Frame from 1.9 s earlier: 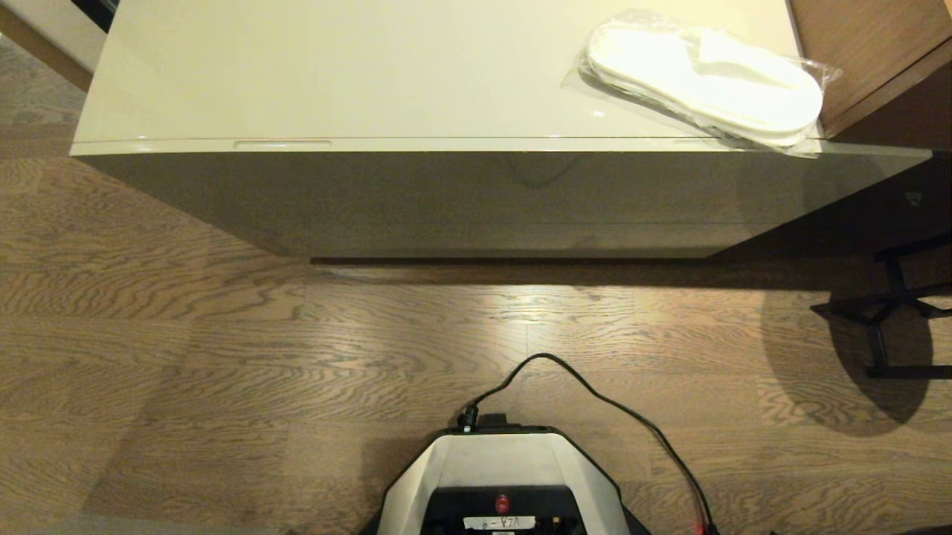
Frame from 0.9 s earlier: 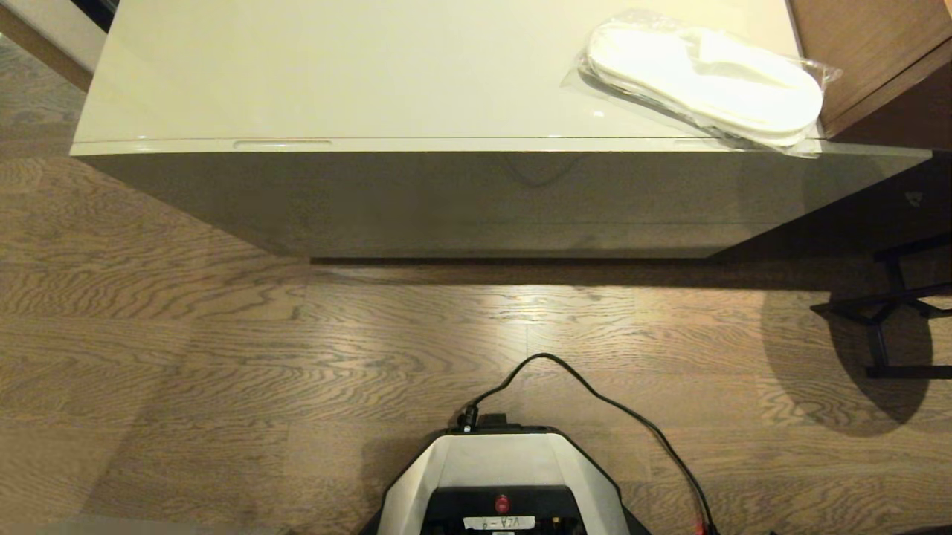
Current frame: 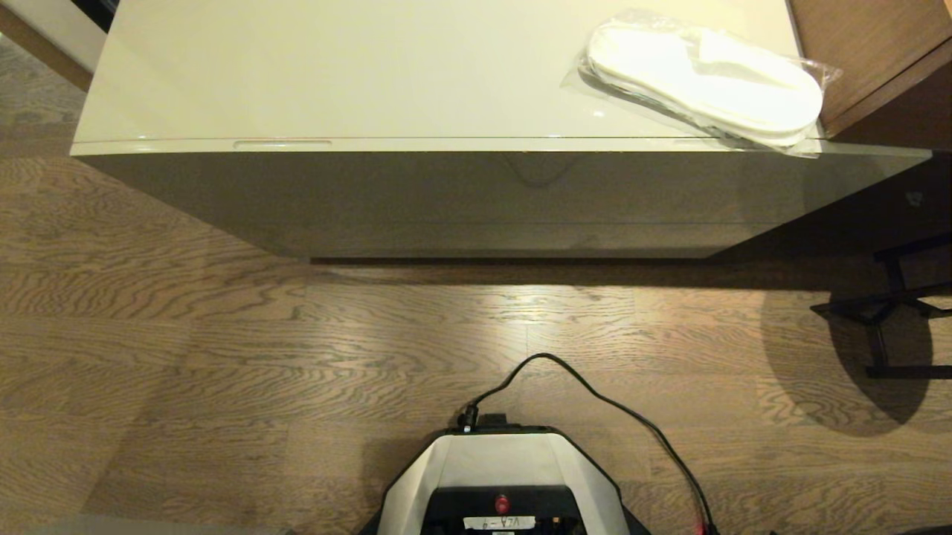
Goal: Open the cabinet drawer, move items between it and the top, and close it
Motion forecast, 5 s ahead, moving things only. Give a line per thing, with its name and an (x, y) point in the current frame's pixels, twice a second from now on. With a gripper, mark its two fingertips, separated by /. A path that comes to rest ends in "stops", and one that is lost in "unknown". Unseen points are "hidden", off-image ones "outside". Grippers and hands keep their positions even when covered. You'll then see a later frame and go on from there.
left gripper: outside outside outside outside outside outside outside (77, 250)/(73, 244) (180, 201)/(173, 194) (228, 176)/(219, 168) (239, 158)/(219, 144)
right gripper: outside outside outside outside outside outside outside outside (745, 201)/(754, 190) (758, 182)/(767, 172) (755, 167)/(775, 152)

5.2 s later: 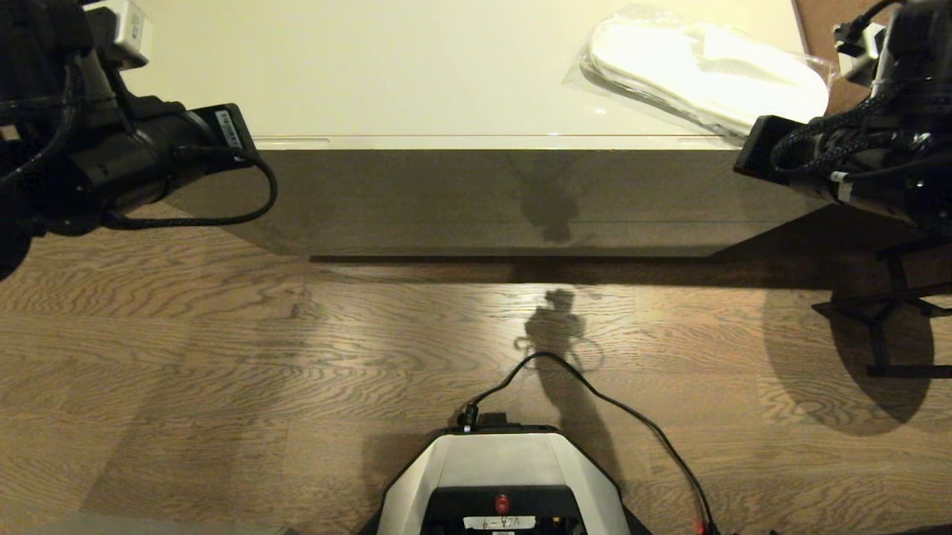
glossy cream cabinet drawer: (503, 199) (503, 199) (503, 199) (503, 199) (503, 200) (505, 205) (506, 212) (504, 225) (500, 251) (498, 266) (498, 267)
white slippers in plastic wrap: (704, 82) (697, 70) (693, 64) (693, 64) (691, 67) (689, 71) (688, 74) (690, 71) (697, 64) stops
left gripper: (242, 149)/(217, 131) (271, 157)/(216, 133) (283, 158)/(234, 137) (285, 157)/(253, 142) (283, 158)/(270, 147) (286, 167)/(273, 156) (286, 185)/(274, 174) (281, 238)/(270, 226) (251, 347)/(232, 328) (166, 368)/(47, 269) (68, 418)/(3, 324)
right gripper: (750, 163)/(776, 146) (723, 161)/(773, 133) (718, 158)/(760, 133) (723, 158)/(750, 141) (724, 158)/(736, 146) (723, 167)/(735, 155) (728, 187)/(740, 175) (754, 242)/(765, 229) (822, 338)/(840, 318) outside outside

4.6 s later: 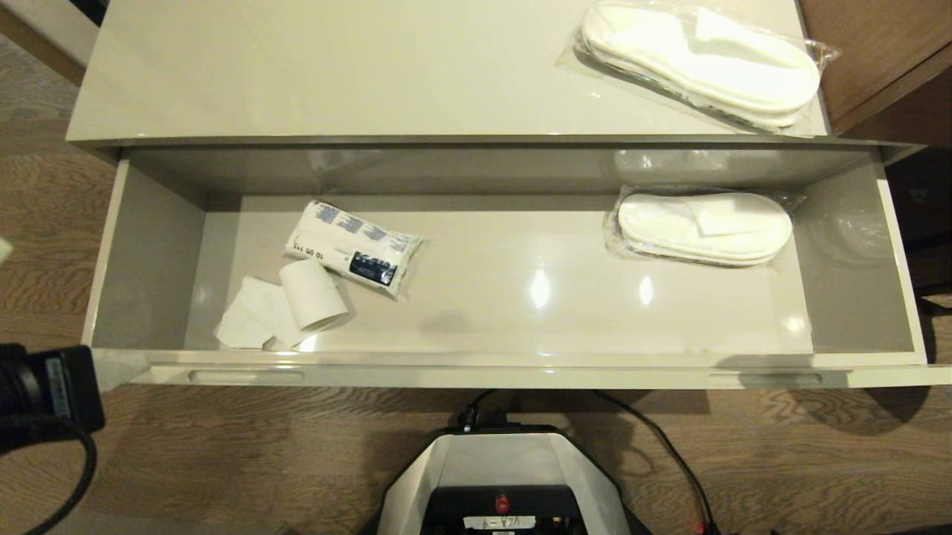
glossy cream cabinet drawer: (498, 267) (498, 267) (498, 267) (498, 267) (498, 267) (498, 267) (498, 267) (498, 267) (498, 270) (499, 291) (499, 313)
white slippers in plastic wrap: (699, 64) (698, 65) (697, 66) (696, 67) (695, 68) (695, 68) (695, 68) (695, 68) (695, 71) (699, 87) (703, 104)
left gripper: (152, 366)/(12, 248) (47, 431)/(1, 343) outside outside outside outside outside outside outside outside outside

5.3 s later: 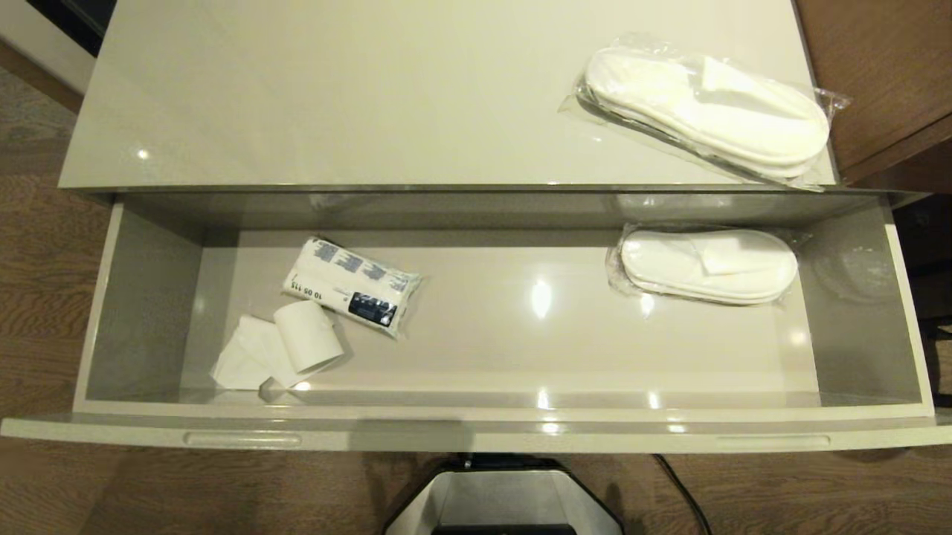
glossy cream cabinet drawer: (500, 324) (501, 391) (504, 412) stops
white slippers in plastic wrap: (705, 113) (722, 169) (727, 198) stops

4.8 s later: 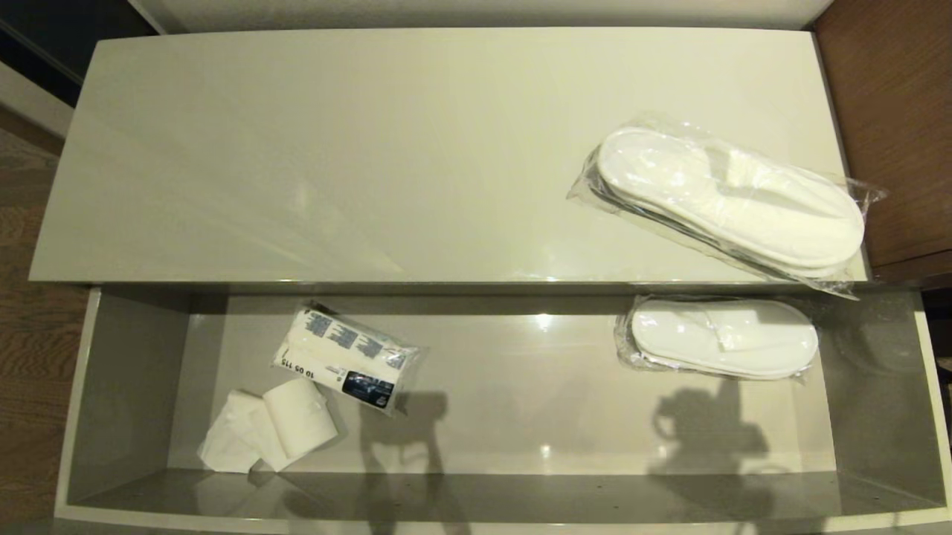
white slippers in plastic wrap: (727, 202) (727, 202) (727, 202) (727, 195) (728, 183) (721, 177) (728, 176) (777, 178) (846, 186) (860, 307) (873, 428)
right gripper: outside outside (759, 308)/(808, 266) (721, 252)/(786, 204) (694, 211)/(763, 163) (689, 198)/(727, 171) (705, 195)/(726, 178) (762, 206)/(787, 187) (840, 224)/(873, 201) (874, 351)/(902, 328) (907, 478)/(932, 455)

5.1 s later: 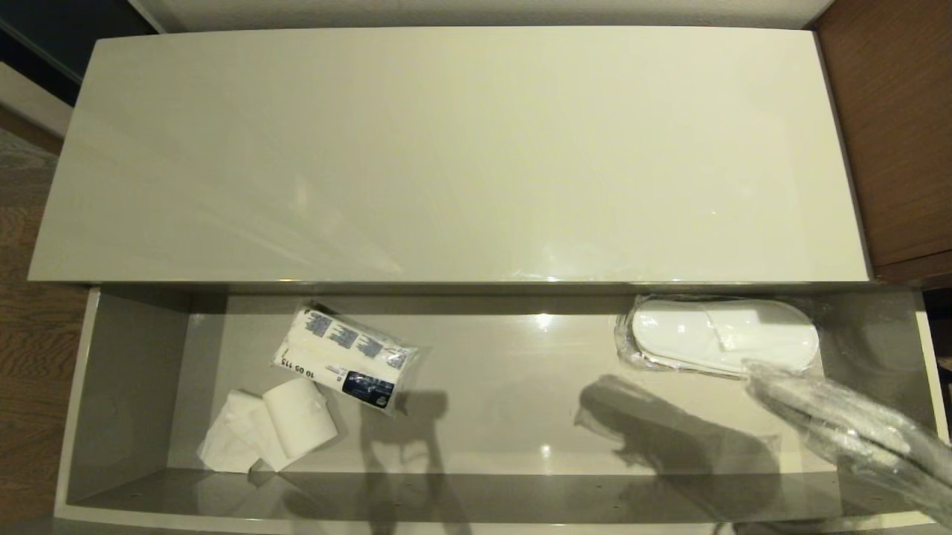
white slippers in plastic wrap: (875, 444) (810, 450) (746, 457) (682, 461) (627, 448) (593, 437) (586, 432) stops
right gripper: (912, 495)/(936, 473) (841, 492)/(861, 470) (771, 489)/(786, 467) (703, 486)/(715, 464) (675, 481)/(691, 448) (679, 441)/(723, 407) (766, 357)/(859, 327) outside outside outside outside

